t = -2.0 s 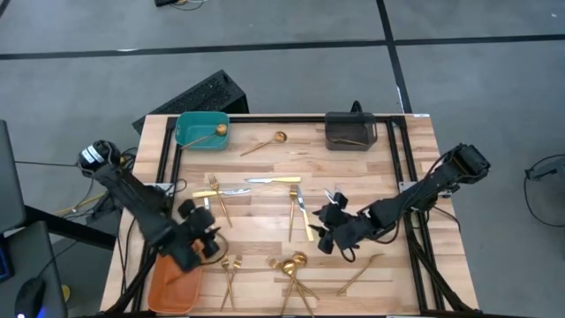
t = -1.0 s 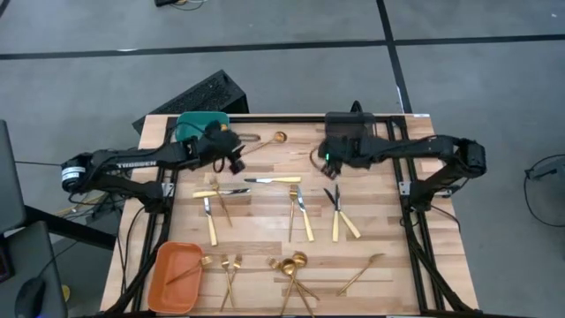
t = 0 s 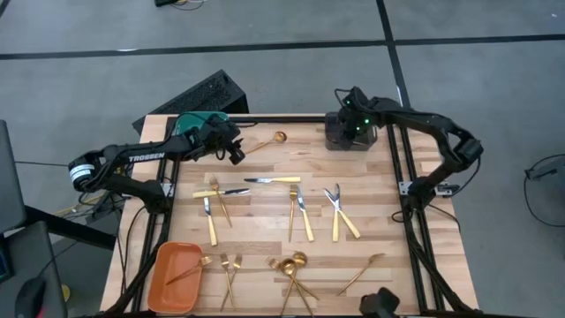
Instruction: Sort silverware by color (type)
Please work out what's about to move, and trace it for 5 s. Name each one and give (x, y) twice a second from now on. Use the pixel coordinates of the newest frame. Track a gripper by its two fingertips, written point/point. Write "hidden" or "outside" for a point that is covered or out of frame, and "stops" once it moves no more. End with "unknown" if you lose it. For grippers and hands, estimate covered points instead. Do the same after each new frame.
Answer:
gold fork: hidden hidden hidden hidden hidden (325, 128) (286, 135) (287, 147) (283, 155) (282, 157) (287, 161)
robot's left gripper: (237, 131)/(242, 138) (231, 122)/(236, 128) (227, 129)/(232, 135) (227, 130)/(232, 136) (228, 130)/(233, 136) (261, 135)/(265, 142) (282, 143)/(285, 152) (285, 157)/(286, 163) (288, 161)/(289, 170) (287, 155)/(290, 165) (289, 159)/(289, 160)
robot's right gripper: (340, 140)/(344, 135) (340, 146)/(343, 142) (341, 140)/(343, 136) (341, 147)/(342, 143) (341, 135)/(342, 134) (314, 122)/(314, 121) (275, 149)/(275, 147) (270, 158)/(270, 156) (282, 154)/(282, 152) (272, 158)/(272, 157) (283, 160)/(283, 158)

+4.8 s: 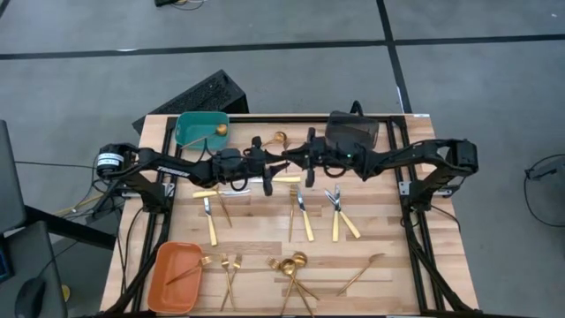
gold fork: (286, 157) (288, 166) (231, 220) (215, 241) (198, 261) (192, 269) stops
cream-handled knife: (274, 180) (274, 180) (274, 180) (274, 180) (274, 180) (274, 180) (274, 180) (274, 180) (280, 181) (287, 181) (310, 160)
robot's left gripper: (288, 158)/(289, 162) (288, 170)/(288, 170) (235, 220)/(235, 220) (203, 269)/(203, 269) (187, 270)/(188, 272) (189, 263)/(192, 271) (220, 227)/(223, 235) (233, 204)/(237, 212) (236, 199)/(241, 207) (235, 199)/(240, 207) (236, 195)/(242, 202)
robot's right gripper: (282, 156)/(282, 155) (283, 167)/(283, 161) (291, 183)/(291, 174) (293, 204)/(295, 194) (293, 204)/(295, 195) (300, 196)/(303, 187) (296, 174)/(299, 168) (280, 181)/(282, 174) (287, 184)/(288, 179) (299, 187)/(300, 183) (333, 150)/(335, 147)

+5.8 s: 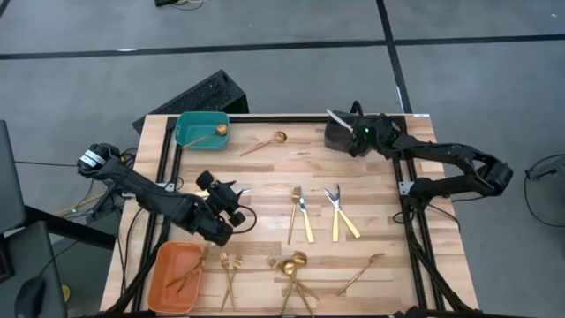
cream-handled knife: (343, 214) (343, 214) (343, 214) (341, 214) (339, 212) (337, 211) (336, 216) (335, 217) (338, 217) (341, 214) (338, 174)
cream-handled knife: (336, 214) (336, 214) (336, 214) (335, 214) (333, 214) (330, 221) (324, 238) stops
robot's left gripper: (236, 180)/(242, 187) (236, 182)/(242, 188) (244, 189)/(249, 196) (243, 188)/(248, 195) (245, 188)/(250, 195) stops
robot's right gripper: (354, 133)/(360, 128) (341, 160)/(346, 156) (339, 200)/(342, 196) (343, 220)/(347, 216) (345, 218)/(347, 215) (344, 205)/(344, 205) (347, 175)/(348, 174) (336, 213)/(339, 207) (342, 226)/(345, 218) (345, 220)/(347, 217) (340, 177)/(341, 174)

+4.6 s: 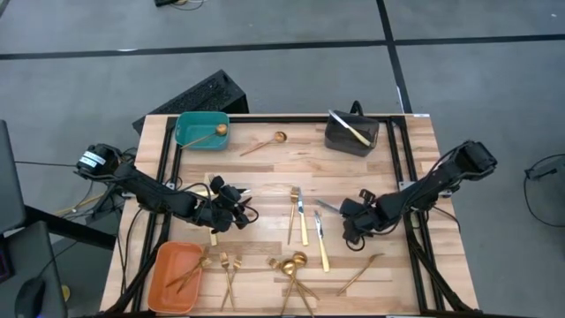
cream-handled knife: (342, 213) (341, 164) (350, 123) (349, 126) (348, 131) stops
cream-handled knife: (210, 219) (210, 219) (210, 219) (210, 219) (210, 219) (210, 219) (210, 219) (210, 219) (210, 219) (210, 219) (188, 221)
robot's left gripper: (247, 190)/(252, 197) (247, 190)/(252, 197) (245, 191)/(250, 198) (242, 189)/(247, 195) (245, 189)/(250, 195) (256, 193)/(260, 201) (248, 191)/(252, 198) (218, 201)/(220, 205) (218, 195)/(223, 198) (217, 199)/(224, 203) (229, 201)/(229, 201)
robot's right gripper: (345, 218)/(347, 215) (342, 162)/(344, 159) (356, 128)/(358, 125) (352, 132)/(356, 126) (341, 146)/(347, 138) (326, 183)/(330, 175) (322, 197)/(326, 190) (324, 197)/(329, 189) stops

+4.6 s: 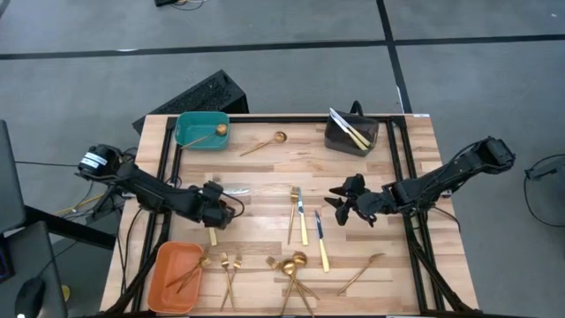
gold fork: (221, 200) (230, 201) (215, 238) (206, 250) (196, 262) stops
cream-handled knife: (210, 219) (183, 222) (183, 222) (183, 222) (183, 222) (183, 222) (183, 222) (183, 222) (183, 222) (184, 222) (192, 223)
robot's left gripper: (219, 200)/(224, 203) (230, 203)/(230, 203) (215, 240)/(215, 240) (196, 257)/(197, 259) (201, 236)/(205, 242) (216, 192)/(219, 198) (227, 179)/(228, 185) (221, 184)/(223, 190) (218, 189)/(219, 195) (221, 191)/(221, 192) (269, 167)/(269, 168)
robot's right gripper: (324, 199)/(329, 191) (325, 197)/(331, 190) (318, 201)/(323, 194) (316, 203)/(321, 195) (315, 204)/(320, 196) (315, 207)/(320, 198) (316, 210)/(321, 201) (316, 209)/(321, 200) (318, 210)/(322, 202) (318, 210)/(323, 202) (313, 185)/(319, 178)

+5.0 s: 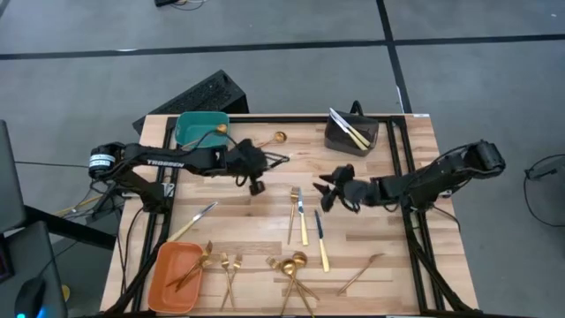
cream-handled knife: hidden (290, 175) (284, 198) (285, 208) (287, 214) (290, 218) (292, 216) (297, 199) (300, 184) (349, 131) (349, 131)
robot's left gripper: (269, 167)/(269, 168) (292, 173)/(292, 174) (294, 205)/(293, 206) (291, 211)/(290, 212) (285, 222)/(284, 223) (283, 225)/(282, 226) (285, 223)/(284, 224) (289, 216)/(289, 217) (280, 180)/(280, 181) (275, 182)/(276, 183) (272, 183)/(272, 184)
robot's right gripper: (313, 185)/(319, 178) (304, 177)/(308, 169) (305, 205)/(303, 192) (296, 211)/(294, 197) (286, 222)/(284, 216) (287, 225)/(286, 218) (288, 226)/(285, 215) (286, 220)/(286, 219) (321, 142)/(321, 141) (341, 116)/(341, 116) (343, 131)/(347, 126)

